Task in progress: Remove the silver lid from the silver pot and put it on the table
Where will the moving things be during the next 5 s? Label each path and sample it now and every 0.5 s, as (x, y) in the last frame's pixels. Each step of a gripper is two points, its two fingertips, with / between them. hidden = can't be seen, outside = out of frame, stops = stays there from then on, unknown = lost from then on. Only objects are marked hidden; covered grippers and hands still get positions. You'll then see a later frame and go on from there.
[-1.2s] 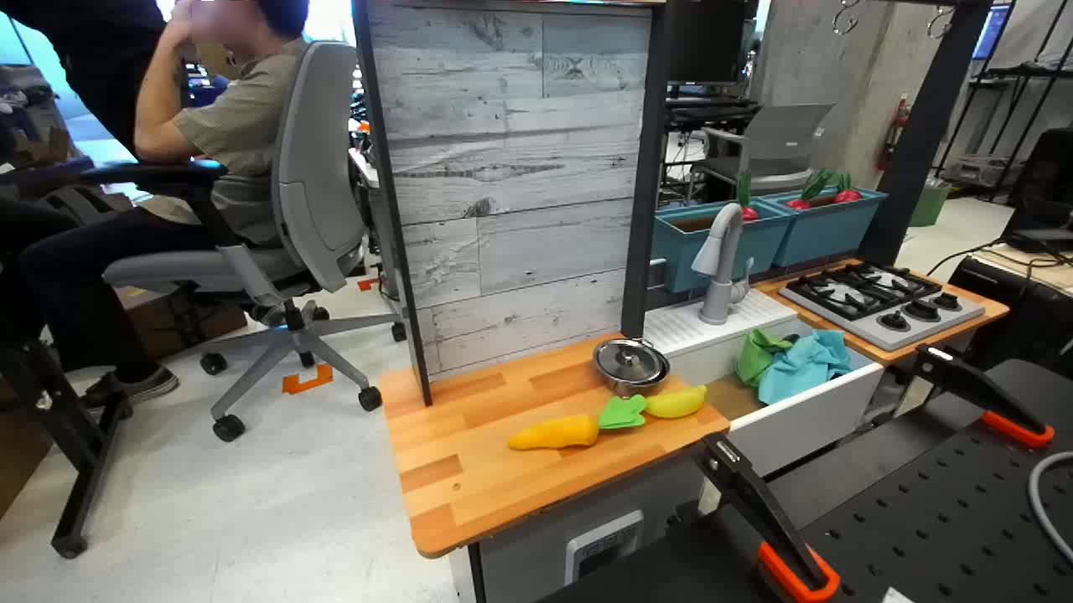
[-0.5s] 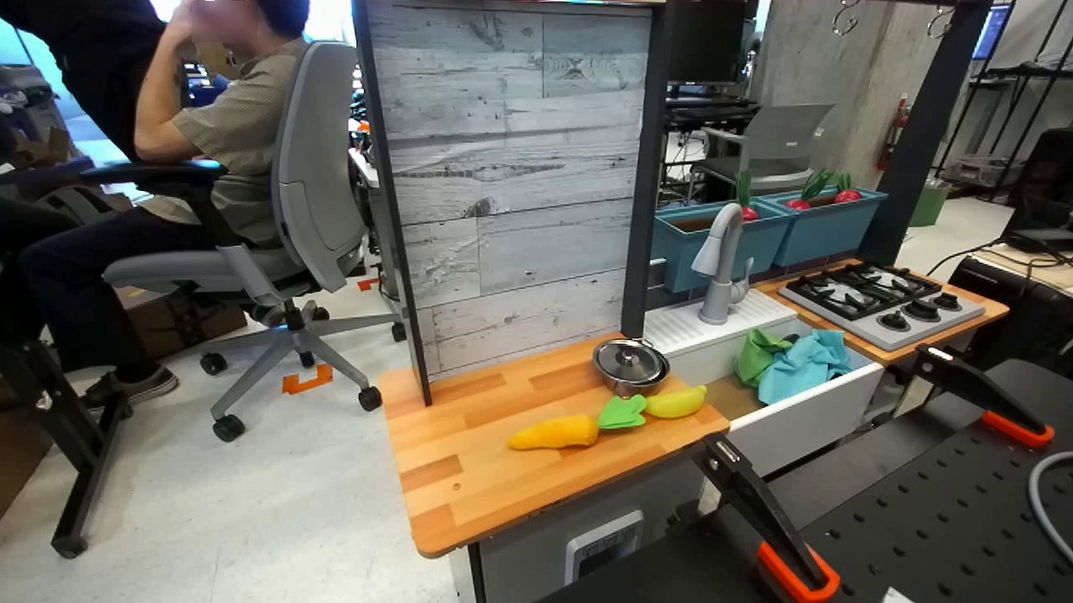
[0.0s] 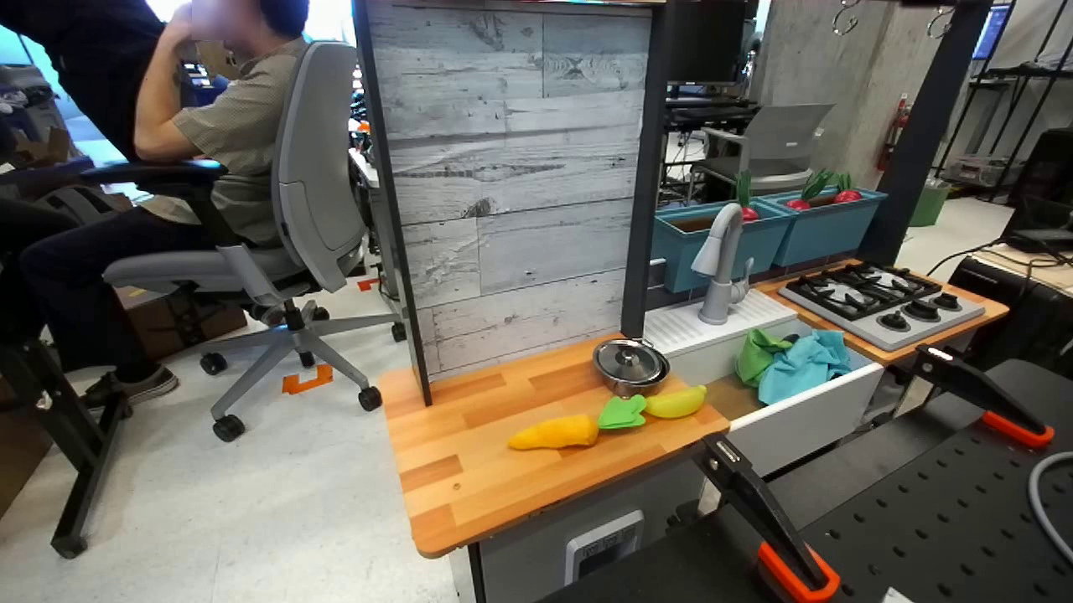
gripper: outside/(926, 6) (823, 147)/(750, 150) (752, 220)/(687, 220) (755, 222)/(689, 225) (741, 270)/(675, 279) (710, 304)/(650, 314) (675, 323)/(621, 333) (652, 336)/(600, 344) (626, 347)/(601, 351) (617, 349)/(606, 351) (634, 346)/(594, 352)

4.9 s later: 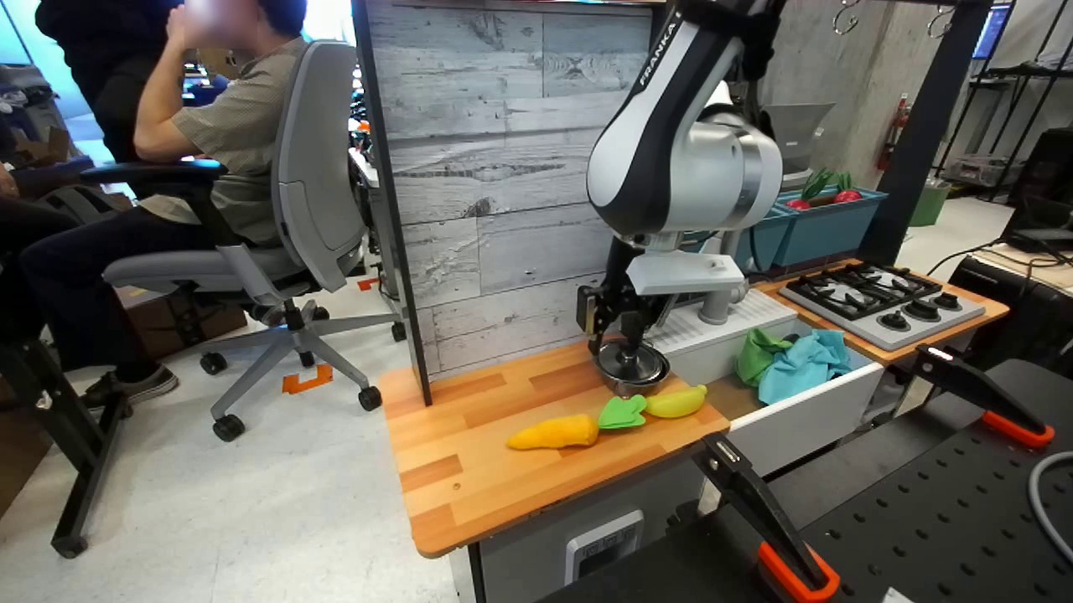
silver pot lid: (627, 360) (625, 361) (623, 362) (621, 363) (607, 355) (583, 339) (560, 345) (551, 373) (550, 392) stops
gripper: (632, 346)/(595, 352) (639, 347)/(593, 354) (623, 353)/(607, 356) (621, 355)/(611, 357) (626, 347)/(615, 349) (597, 316)/(586, 318) (561, 335)/(551, 337) (555, 367)/(545, 369) (549, 382)/(535, 386) (565, 380)/(521, 391) (566, 372)/(512, 385)

